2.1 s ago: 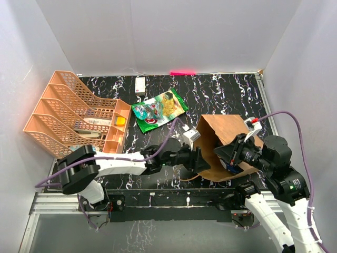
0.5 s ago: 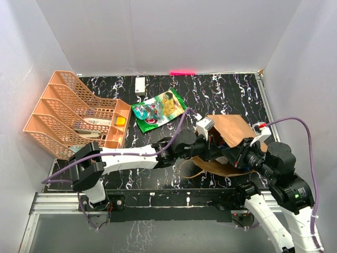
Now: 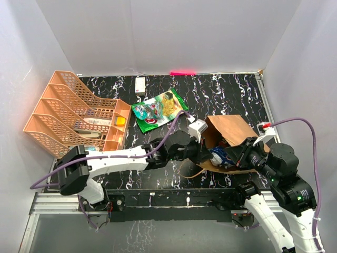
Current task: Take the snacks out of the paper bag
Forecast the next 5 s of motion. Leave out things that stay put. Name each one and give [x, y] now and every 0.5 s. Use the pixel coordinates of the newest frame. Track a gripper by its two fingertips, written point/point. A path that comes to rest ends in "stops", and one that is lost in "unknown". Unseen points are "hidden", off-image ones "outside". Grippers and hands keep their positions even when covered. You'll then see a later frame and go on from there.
brown paper bag: [231, 144] [229, 144] [228, 144] [229, 143] [229, 143] [229, 143] [228, 144] [226, 147] [225, 148] [224, 152] [226, 157]
crumpled blue and white snack bag: [223, 157] [210, 149] [194, 120] [178, 103] [169, 92] [164, 97] [159, 93] stops
red snack packet: [227, 151] [227, 152] [225, 152] [225, 152] [225, 152] [225, 152] [225, 152] [224, 153] hidden [223, 157] [222, 161]
robot's left gripper: [213, 156]/[213, 156] [199, 142]/[199, 142] [184, 111]/[184, 111] [168, 94]/[168, 94] [163, 85]/[163, 85] [159, 98]/[159, 98] [148, 95]/[159, 98] [162, 125]/[169, 128] [178, 143]/[183, 147] [185, 161]/[191, 168] [201, 165]/[207, 172]
robot's right gripper: [225, 147]/[225, 147] [226, 146]/[227, 146] [228, 146]/[228, 146] [229, 144]/[230, 144] [231, 144]/[232, 144] [232, 144]/[233, 144] [227, 147]/[227, 147] [206, 166]/[206, 166] [202, 148]/[202, 148] [197, 141]/[197, 141] [201, 143]/[201, 142]

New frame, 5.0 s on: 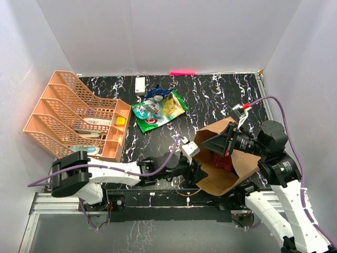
brown paper bag: [226, 157] [228, 155] [230, 154] [229, 155] [228, 157] [228, 157] [227, 150] [226, 147] [225, 148] [226, 146] [227, 144]
blue Kettle chips bag: hidden hidden hidden hidden hidden hidden hidden hidden [220, 149] [219, 148] [216, 143]
red snack packet: [222, 161] [223, 160] [224, 159] [225, 161] [227, 164] [228, 164] [230, 162] [227, 160] [225, 161] [230, 161] [232, 158]
robot's left gripper: [201, 165]/[207, 173] [214, 156]/[220, 162] [208, 157]/[216, 165] [215, 162]/[219, 166] [215, 154]/[224, 163] [213, 142]/[226, 152] [220, 139]/[226, 143] [222, 140]/[222, 140] [217, 147]/[217, 147] [214, 147]/[214, 147] [212, 138]/[212, 138]
robot's right gripper: [201, 143]/[201, 142] [205, 140]/[205, 140] [210, 134]/[211, 134] [209, 134]/[209, 134] [211, 134]/[212, 134] [212, 134]/[212, 134] [217, 136]/[217, 136] [220, 140]/[220, 140] [222, 140]/[223, 140] [228, 140]/[228, 140] [231, 141]/[231, 141]

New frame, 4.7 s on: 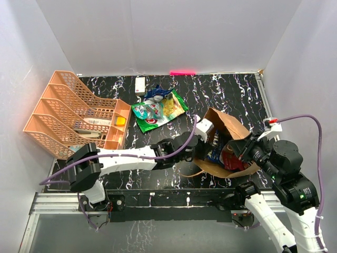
brown paper bag: [227, 144] [227, 144] [226, 144] [225, 144] [225, 144] [225, 144] [225, 144] [225, 143] [230, 141] [242, 134] [248, 128]
blue Kettle chips bag: [218, 148] [214, 139] [197, 127] [170, 113] [155, 106] [153, 128] [164, 128] [159, 134] [149, 142] [146, 143] [146, 143]
red snack packet: [232, 159] [231, 157] [231, 156] [231, 156] [231, 157] [231, 157] [231, 157] [231, 157] [232, 155] [236, 152] [240, 144]
robot's left gripper: [213, 147]/[213, 147] [212, 132]/[212, 132] [193, 118]/[193, 118] [155, 87]/[155, 87] [150, 95]/[150, 95] [146, 120]/[146, 120] [157, 121]/[157, 121] [149, 126]/[149, 126] [133, 132]/[143, 131] [130, 123]/[143, 122] [131, 122]/[144, 122]
robot's right gripper: [229, 140]/[230, 140] [231, 141]/[232, 141] [233, 141]/[234, 141] [235, 142]/[235, 142] [235, 143]/[235, 143] [235, 143]/[235, 143] [234, 143]/[235, 143] [234, 142]/[234, 142] [235, 141]/[236, 141] [251, 105]/[251, 105] [281, 82]/[281, 83]

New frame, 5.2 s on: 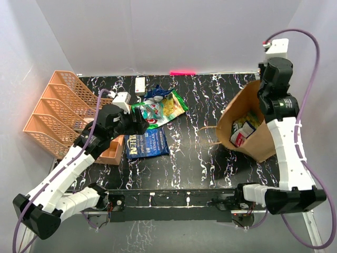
brown paper bag: [250, 124] [216, 121] [215, 126] [215, 131] [215, 131] [214, 132] [214, 132] [214, 132] [213, 132] [212, 132] [216, 133]
red snack packet: [240, 138] [221, 126] [219, 130] [218, 134] [219, 135] [220, 137] [219, 139] [218, 139] [219, 139] [220, 140] [224, 142]
robot's left gripper: [135, 123]/[148, 123] [139, 121]/[152, 122] [163, 133]/[171, 136] [195, 161]/[203, 168] [208, 155]/[210, 156] [212, 147]/[213, 147] [207, 138]/[212, 139] [204, 139]/[210, 139] [205, 139]/[210, 138] [207, 137]/[207, 137] [205, 136]/[205, 136]
robot's right gripper: [275, 73]/[276, 72] [212, 109]/[212, 109] [207, 122]/[207, 122] [211, 121]/[212, 120] [211, 120]/[211, 120] [212, 119]/[212, 119] [212, 119]/[212, 119] [211, 119]/[212, 119] [211, 120]/[212, 120] [212, 120]/[212, 120] [219, 125]/[219, 125]

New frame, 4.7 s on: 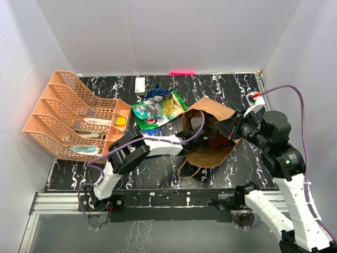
brown paper bag: [212, 132] [218, 134] [225, 137] [224, 140] [222, 145] [222, 147] [224, 145] [226, 137] [229, 131] stops
red snack packet: [220, 140] [227, 144] [234, 147] [235, 155] [229, 160] hidden hidden hidden [224, 142] stops
robot's left gripper: [207, 137]/[207, 137] [207, 137]/[207, 137] [230, 135]/[230, 135] [221, 151]/[221, 151] [214, 149]/[223, 153] [204, 161]/[213, 167] [213, 154]/[222, 159] [209, 138]/[219, 142] [197, 136]/[208, 143] [170, 127]/[185, 131] [184, 141]/[184, 141]
robot's right gripper: [215, 123]/[216, 123] [219, 128]/[219, 128] [238, 114]/[238, 114] [227, 130]/[228, 130] [217, 145]/[217, 144] [214, 163]/[214, 163] [221, 156]/[222, 156] [227, 120]/[227, 120] [237, 109]/[238, 109] [241, 102]/[241, 101] [239, 103]/[239, 103]

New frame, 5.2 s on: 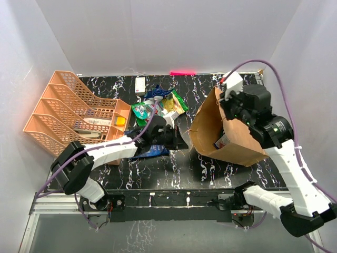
brown paper bag: [229, 131] [218, 139] [218, 145] [222, 149] [221, 151] [223, 150] [224, 151] [227, 154] [228, 155] [226, 153] [224, 153]
red snack packet: [224, 142] hidden hidden [223, 160] hidden [224, 161] [224, 161] hidden hidden hidden [222, 164]
robot's left gripper: [188, 147]/[188, 147] [185, 167]/[185, 167] [183, 176]/[183, 176] [179, 177]/[186, 179] [169, 154]/[180, 162] [199, 168]/[204, 173] [210, 164]/[214, 168] [206, 169]/[213, 178] [207, 167]/[214, 182] [207, 168]/[212, 174] [204, 156]/[215, 167]
robot's right gripper: [220, 104]/[221, 103] [191, 146]/[192, 146] [211, 160]/[211, 160] [226, 159]/[226, 159] [224, 156]/[224, 156] [225, 154]/[225, 154] [227, 157]/[227, 157] [231, 170]/[231, 170] [228, 162]/[228, 162] [222, 151]/[222, 151] [216, 144]/[216, 144]

